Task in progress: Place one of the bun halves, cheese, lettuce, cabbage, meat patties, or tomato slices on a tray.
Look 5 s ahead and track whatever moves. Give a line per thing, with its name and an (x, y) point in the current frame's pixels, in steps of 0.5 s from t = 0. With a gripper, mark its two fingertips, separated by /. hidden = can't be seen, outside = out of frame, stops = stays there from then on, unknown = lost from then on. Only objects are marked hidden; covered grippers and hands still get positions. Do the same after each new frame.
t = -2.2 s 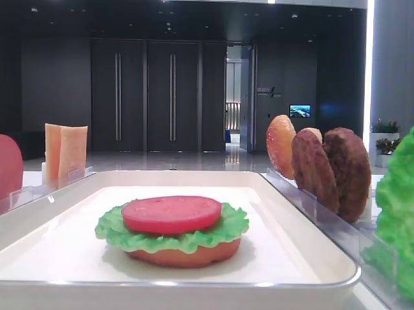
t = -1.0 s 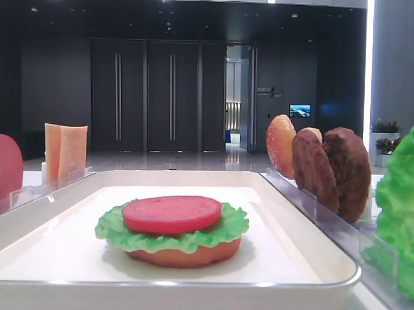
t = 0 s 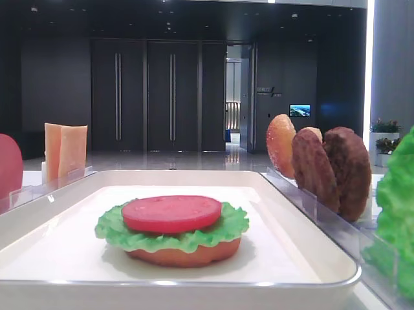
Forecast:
robot's right gripper: outside outside outside (331, 27)/(384, 30) (266, 65)/(317, 68) (251, 99)/(297, 101) (262, 120)/(307, 118) (263, 137)/(308, 133) (266, 145)/(310, 141) (265, 150)/(308, 146) (276, 157)/(312, 152)

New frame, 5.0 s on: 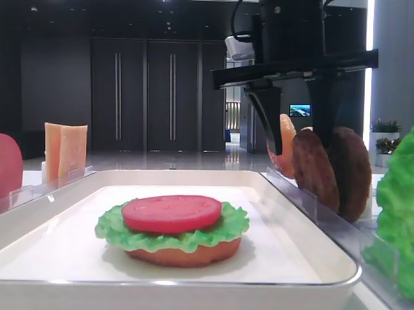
brown meat patty: (316, 173) (320, 173) (320, 165) (303, 126) (250, 82) (166, 82) (124, 113) (130, 127) (135, 141) (146, 153) (151, 163)
robot's right gripper: (278, 157)/(312, 152) (299, 155)/(315, 152) (303, 153)/(314, 151) (285, 90)/(295, 89) (245, 53)/(256, 55) (142, 55)/(155, 61) (132, 76)/(144, 85) (162, 94)/(171, 104) (154, 108)/(163, 118) (161, 124)/(169, 134) (161, 138)/(169, 148)

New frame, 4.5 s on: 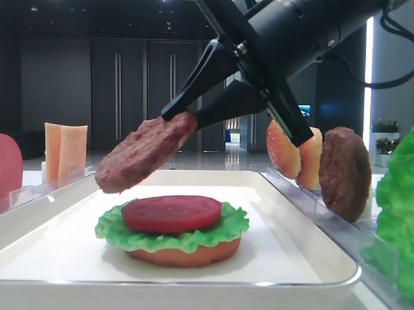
brown meat patty: (146, 152) (150, 162) (154, 165) (155, 178) (159, 177) (166, 176) (173, 178) (180, 187) (182, 192) (184, 198) (184, 199)
robot's right gripper: (161, 124)/(169, 134) (160, 138)/(168, 148) (171, 136)/(179, 146) (171, 154)/(179, 164) (171, 150)/(178, 160) (185, 149)/(192, 159) (188, 152)/(195, 162) (177, 138)/(209, 180) (193, 127)/(229, 167) (225, 81)/(264, 116) (321, 32)/(367, 53)

